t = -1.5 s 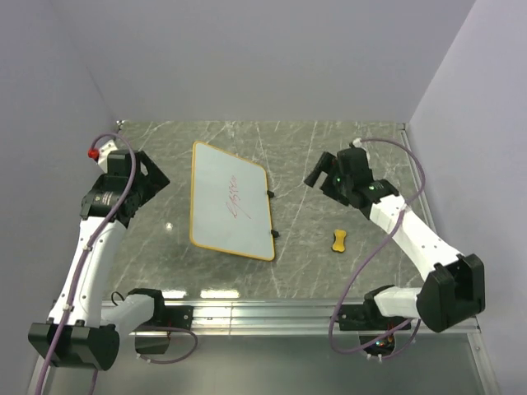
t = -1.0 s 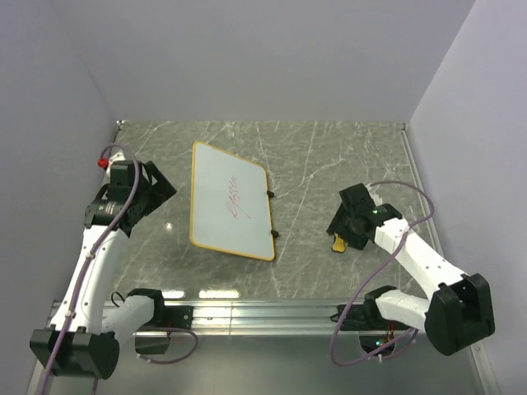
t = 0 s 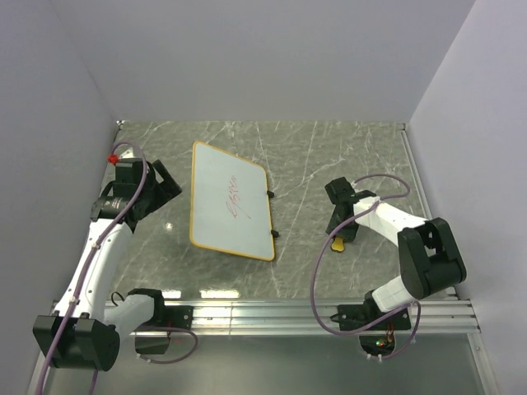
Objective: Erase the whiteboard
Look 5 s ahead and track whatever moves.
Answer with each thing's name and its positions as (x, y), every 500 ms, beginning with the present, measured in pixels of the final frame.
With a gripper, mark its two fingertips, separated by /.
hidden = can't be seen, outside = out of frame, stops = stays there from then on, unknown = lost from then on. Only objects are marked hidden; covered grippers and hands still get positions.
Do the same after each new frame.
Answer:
yellow-framed whiteboard: (231, 202) (231, 202) (231, 202) (231, 202) (246, 196) (249, 195) stops
yellow bone-shaped eraser: (338, 240) (334, 235) (330, 230) (295, 187) (253, 173) (249, 165) (251, 167) (246, 167) (249, 170) (278, 191) (252, 181)
robot's left gripper: (155, 203)/(178, 187) (160, 200)/(182, 186) (186, 175)/(195, 170) (201, 180)/(203, 179) (226, 165)/(228, 165) (228, 165)/(230, 165) stops
robot's right gripper: (334, 236)/(344, 240) (336, 237)/(343, 239) (328, 226)/(334, 228) (293, 182)/(299, 184) (245, 170)/(250, 171) (248, 161)/(253, 163) (280, 184)/(285, 186) (253, 169)/(258, 171) (256, 173)/(261, 175) (286, 195)/(291, 198) (242, 172)/(247, 174)

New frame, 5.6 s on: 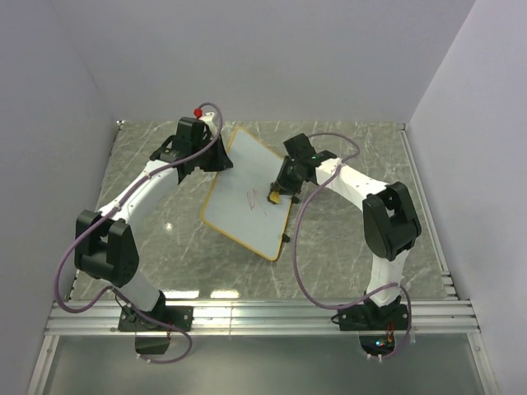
yellow bone-shaped eraser: (275, 193) (267, 193) (234, 189) (277, 199) (248, 194) (255, 202) (264, 210) (248, 209) (272, 215) (251, 207) (314, 223)
robot's left gripper: (229, 166)/(232, 166) (229, 166)/(232, 166) (228, 166)/(231, 166) (228, 166)/(232, 166) (229, 167)/(232, 167) (228, 168)/(231, 168) (228, 168)/(231, 168) (227, 169)/(230, 169) (227, 169)/(230, 169) (227, 172)/(230, 172) (225, 182)/(234, 182)
robot's right gripper: (272, 190)/(277, 193) (267, 188)/(272, 190) (224, 182)/(229, 184) (278, 197)/(282, 200) (220, 183)/(225, 185) (267, 203)/(271, 205) (251, 202)/(256, 203) (250, 206)/(255, 207) (269, 212)/(274, 214) (245, 204)/(250, 205) (322, 214)/(327, 217)

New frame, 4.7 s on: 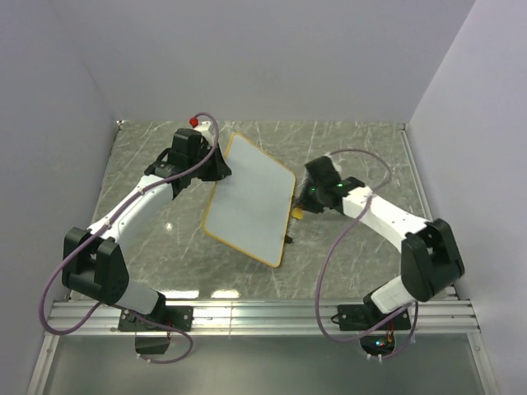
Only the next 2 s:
yellow bone-shaped eraser: (298, 209) (328, 235) stops
robot's left gripper: (226, 173)/(230, 172) (225, 186)/(236, 186) (218, 184)/(234, 184) (203, 170)/(220, 169) (187, 184)/(204, 182)
robot's right gripper: (296, 204)/(301, 207) (327, 232)/(332, 234) (321, 227)/(343, 237) (279, 172)/(301, 176) (298, 208)/(321, 211)

